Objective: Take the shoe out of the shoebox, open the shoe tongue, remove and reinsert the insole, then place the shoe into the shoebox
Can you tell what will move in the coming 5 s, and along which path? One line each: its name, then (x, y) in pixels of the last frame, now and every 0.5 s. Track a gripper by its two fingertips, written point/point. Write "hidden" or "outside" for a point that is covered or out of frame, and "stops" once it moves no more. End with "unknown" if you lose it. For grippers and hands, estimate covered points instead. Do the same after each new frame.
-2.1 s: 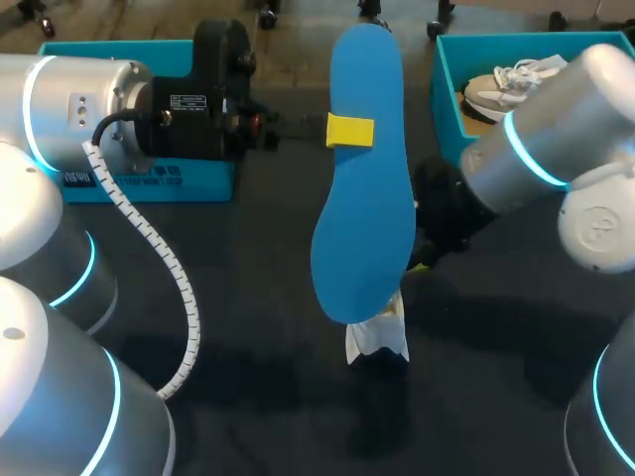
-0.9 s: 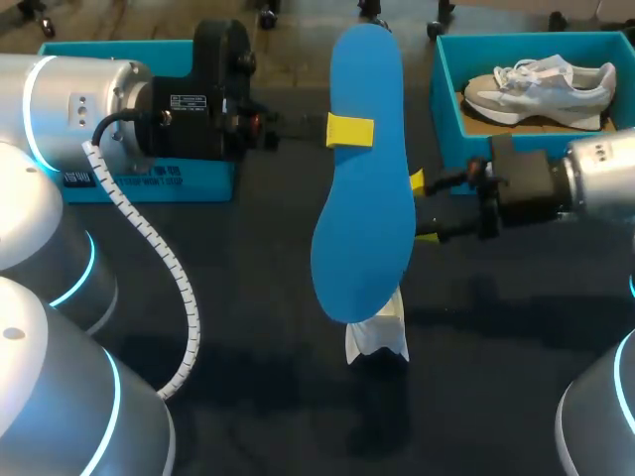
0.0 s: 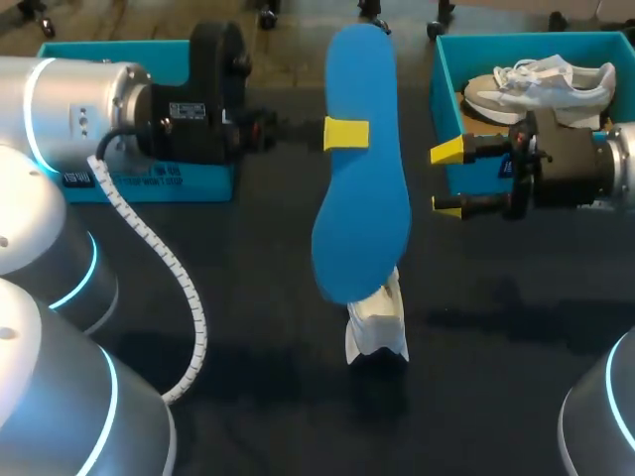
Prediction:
blue and black insole: (361, 169) (347, 149) (342, 141) (334, 175) (329, 191) (328, 205) (344, 209) (362, 211) (375, 213) (388, 218) (382, 225)
robot's left gripper: (369, 133)/(369, 133) (350, 137)/(349, 139) (345, 137)/(345, 141) (334, 171)/(334, 175) (328, 199)/(328, 202) (330, 214)/(330, 216) (344, 232)/(343, 234) (372, 227)/(371, 229) (383, 228)/(380, 234) (353, 203)/(328, 237) (362, 185)/(314, 219)
robot's right gripper: (431, 161)/(433, 203) (432, 161)/(434, 203) (432, 162)/(434, 203) (432, 161)/(434, 203) (432, 161)/(433, 203) (430, 162)/(432, 204) (398, 174)/(401, 215) (381, 188)/(381, 198) (383, 193)/(383, 195) (395, 206)/(396, 208) (390, 216)/(390, 218)

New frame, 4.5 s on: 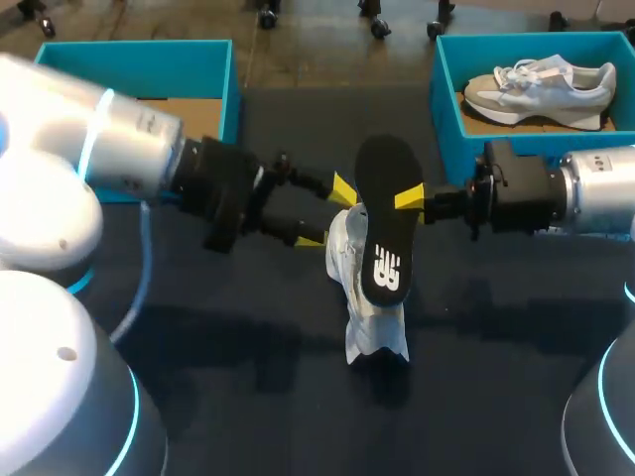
blue and black insole: (388, 218) (382, 225) (378, 231) (375, 234) (373, 236) (370, 232) (370, 230) (375, 226) (379, 221) (378, 217) (377, 216)
robot's left gripper: (353, 203)/(328, 237) (362, 185)/(314, 219) (370, 183)/(315, 211) (393, 174)/(330, 200) (401, 169)/(335, 186) (402, 171)/(335, 180) (412, 162)/(346, 174) (400, 158)/(336, 179) (364, 170)/(307, 195) (339, 166)/(292, 198) (325, 179)/(290, 211)
robot's right gripper: (395, 206)/(396, 208) (390, 216)/(390, 218) (384, 220)/(384, 222) (384, 219)/(385, 221) (381, 222)/(381, 224) (376, 221)/(376, 222) (377, 218)/(377, 219) (382, 212)/(382, 214) (385, 207)/(385, 208) stops

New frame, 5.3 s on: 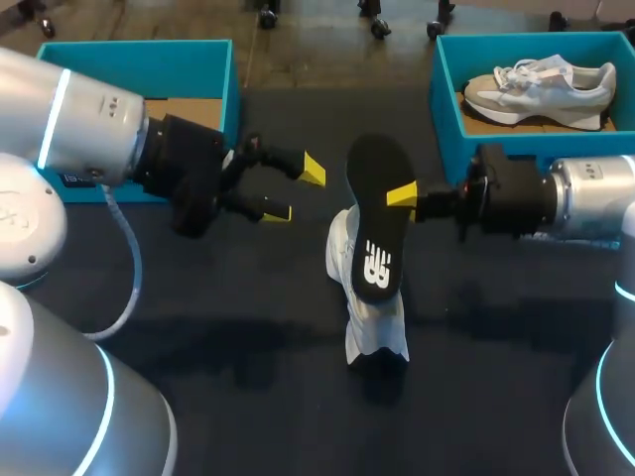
blue and black insole: (379, 216) (366, 224) (357, 223) (350, 221) (342, 218) (339, 232) (335, 246) (333, 249) (331, 244) stops
robot's left gripper: (322, 181)/(291, 213) (324, 167)/(305, 206) (337, 166)/(329, 209) (353, 175)/(350, 199) (355, 188)/(355, 191) (351, 198)/(351, 202) (350, 221)/(351, 225) (348, 220)/(348, 225) (349, 229)/(349, 234) (354, 240)/(354, 245) (354, 247)/(354, 252)
robot's right gripper: (387, 203)/(387, 205) (375, 210)/(375, 211) (356, 209)/(356, 211) (351, 207)/(351, 209) (350, 206)/(350, 207) (372, 200)/(376, 224) (409, 208)/(420, 228) (414, 209)/(424, 229) (424, 216)/(433, 221) (440, 225)/(444, 213) (446, 261)/(446, 221)

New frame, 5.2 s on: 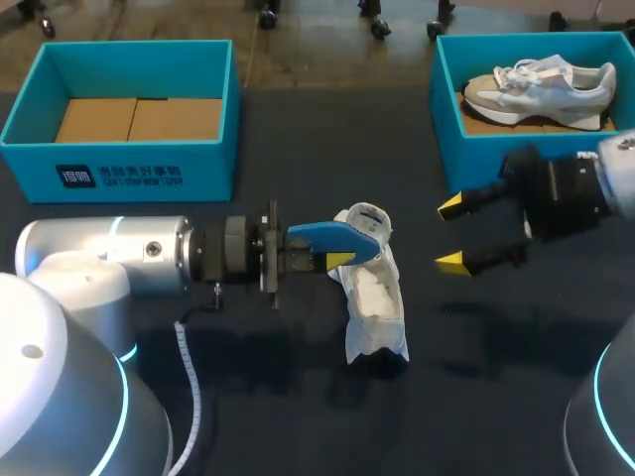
blue and black insole: (336, 243) (343, 250) (349, 258) (354, 263) (361, 271) (368, 279) (375, 286) (381, 285) stops
robot's left gripper: (354, 248)/(355, 253) (358, 255)/(359, 259) (361, 263)/(361, 267) (365, 270)/(366, 274) (370, 274)/(371, 278) (377, 284)/(378, 288) (384, 291)/(385, 295) (395, 290)/(395, 294) (389, 295)/(390, 299) stops
robot's right gripper: (441, 265)/(442, 219) (438, 271)/(439, 219) (442, 291)/(430, 235) (424, 296)/(409, 242) (423, 301)/(411, 250) stops

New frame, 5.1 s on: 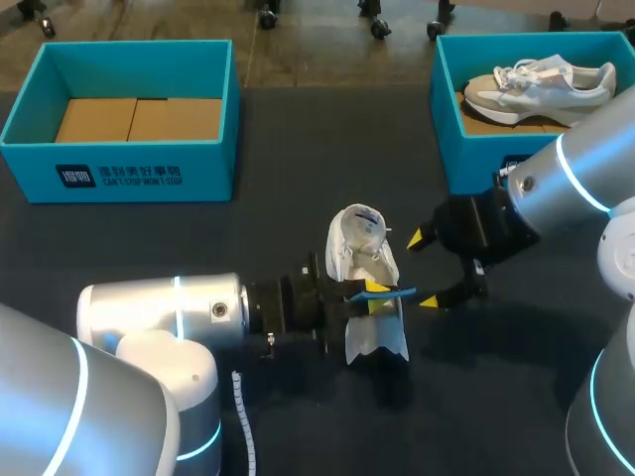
robot's left gripper: (388, 294)/(389, 297) (388, 295)/(388, 298) (386, 293)/(386, 297) (388, 282)/(389, 298) (388, 278)/(390, 300) (377, 294)/(377, 298) (373, 291)/(373, 294) (375, 280)/(376, 295) (374, 290)/(374, 302) (372, 293)/(372, 295) (370, 283)/(371, 291)

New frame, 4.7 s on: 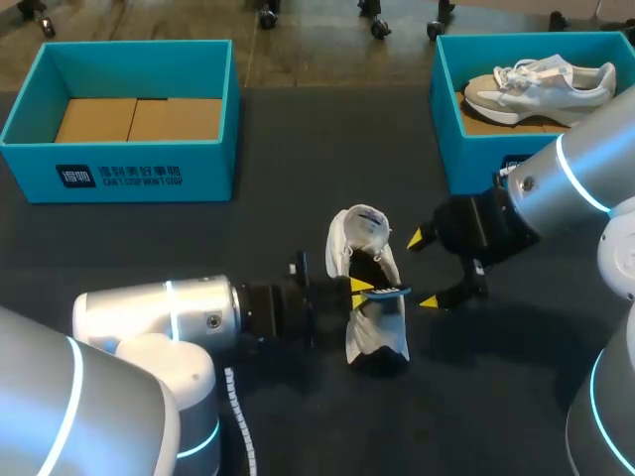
robot's left gripper: (371, 289)/(372, 291) (374, 281)/(375, 301) (372, 297)/(372, 299) (371, 291)/(371, 294) (374, 287)/(375, 300) (372, 297)/(372, 299) (372, 282)/(373, 299) (372, 299)/(372, 303) (372, 294)/(372, 302) (360, 263)/(358, 312) (346, 238)/(336, 294)

